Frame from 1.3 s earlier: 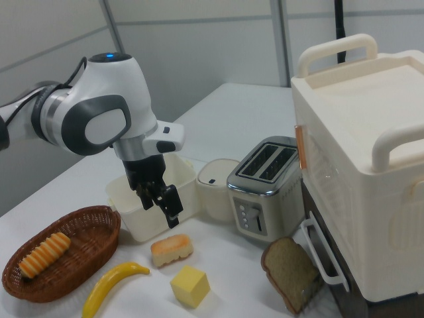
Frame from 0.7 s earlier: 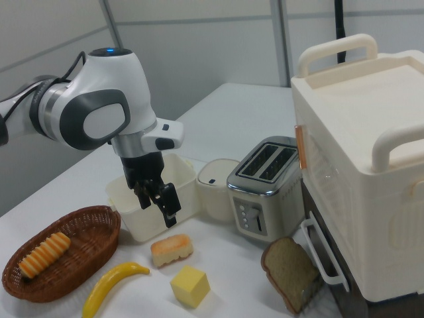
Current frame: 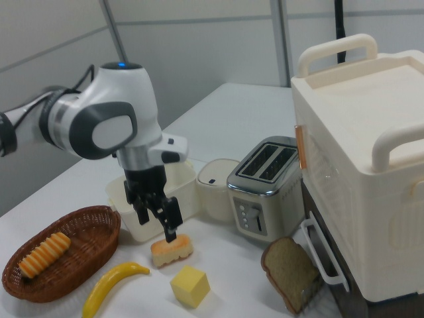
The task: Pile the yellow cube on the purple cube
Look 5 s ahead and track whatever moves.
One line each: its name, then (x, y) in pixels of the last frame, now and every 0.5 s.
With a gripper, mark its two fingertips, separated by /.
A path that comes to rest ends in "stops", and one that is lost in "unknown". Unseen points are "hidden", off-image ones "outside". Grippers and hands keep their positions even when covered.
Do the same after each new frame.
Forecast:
yellow cube: (190, 286) (190, 286) (190, 286) (192, 283) (200, 268) hidden hidden hidden hidden hidden hidden
gripper: (171, 239)/(146, 223) (191, 278)/(166, 264) (200, 290)/(175, 278) (201, 289)/(183, 281) (205, 268)/(188, 259) (250, 295)/(229, 282) outside outside outside outside/(239, 312) (224, 250)/(192, 228)

